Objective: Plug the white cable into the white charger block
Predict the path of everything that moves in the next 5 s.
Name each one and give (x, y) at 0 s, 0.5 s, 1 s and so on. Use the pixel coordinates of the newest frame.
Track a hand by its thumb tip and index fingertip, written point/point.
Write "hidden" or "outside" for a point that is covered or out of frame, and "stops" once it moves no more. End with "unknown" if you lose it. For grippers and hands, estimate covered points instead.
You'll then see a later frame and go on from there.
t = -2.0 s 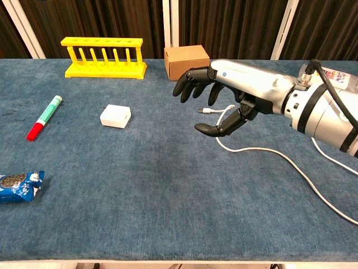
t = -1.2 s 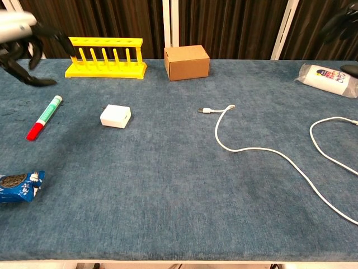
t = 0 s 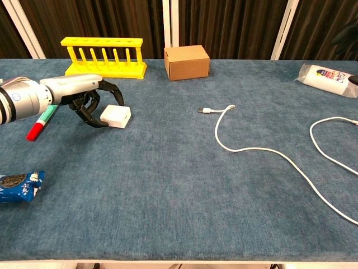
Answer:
white charger block: (116, 116) (116, 117) (114, 104) (111, 102) (105, 109) (105, 113) (105, 116) (105, 118) (103, 118) (100, 117) (95, 109)
white USB cable: (282, 155) (282, 155) (282, 155) (282, 155) (282, 155) (282, 155) (282, 155) (282, 155) (282, 155) (281, 154) (268, 149)
left robot hand: (108, 124)/(123, 106) (110, 126)/(121, 107) (109, 114)/(117, 94) (106, 112)/(114, 91) (100, 119)/(108, 98) (100, 124)/(108, 103) (100, 126)/(109, 105) (99, 128)/(108, 107) (97, 129)/(106, 107) (95, 128)/(104, 106) (89, 119)/(98, 98)
right robot hand: (348, 79)/(331, 44) (351, 79)/(335, 43) (328, 68)/(312, 37) (246, 68)/(236, 56) (205, 96)/(202, 85) (205, 106)/(204, 98) (210, 114)/(209, 106) (210, 115)/(208, 107) (208, 114)/(206, 106) (205, 110)/(202, 101) (175, 80)/(172, 69)

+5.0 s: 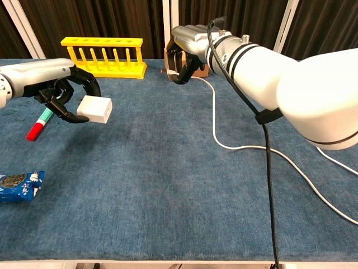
white charger block: (95, 109) (91, 90) (102, 80) (114, 78) (119, 75) (119, 75) (119, 76) stops
white USB cable: (268, 149) (270, 150) (266, 149) (262, 150) (259, 150) stops
left robot hand: (89, 119)/(98, 98) (85, 101)/(94, 78) (98, 90)/(105, 69) (110, 89)/(116, 68) (115, 85)/(121, 64) (115, 85)/(121, 65) (115, 85)/(121, 65) (115, 87)/(121, 67) (115, 87)/(121, 67) stops
right robot hand: (175, 80)/(172, 69) (177, 77)/(174, 67) (168, 82)/(166, 72) (156, 83)/(154, 72) (147, 83)/(145, 72) (146, 83)/(144, 72) (145, 84)/(143, 73) (143, 86)/(141, 75) stops

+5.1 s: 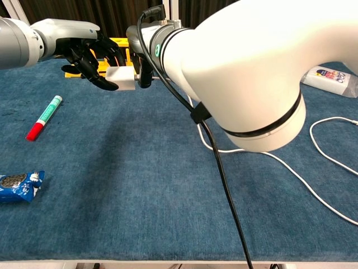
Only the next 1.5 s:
white charger block: (120, 78) (117, 80) (119, 95) (121, 110)
left robot hand: (118, 87)/(124, 67) (114, 89)/(121, 69) (115, 104)/(123, 85) (107, 109)/(119, 84)
right robot hand: (143, 85)/(140, 74) (157, 93)/(141, 43) (202, 89)/(187, 34) (258, 80)/(248, 23)

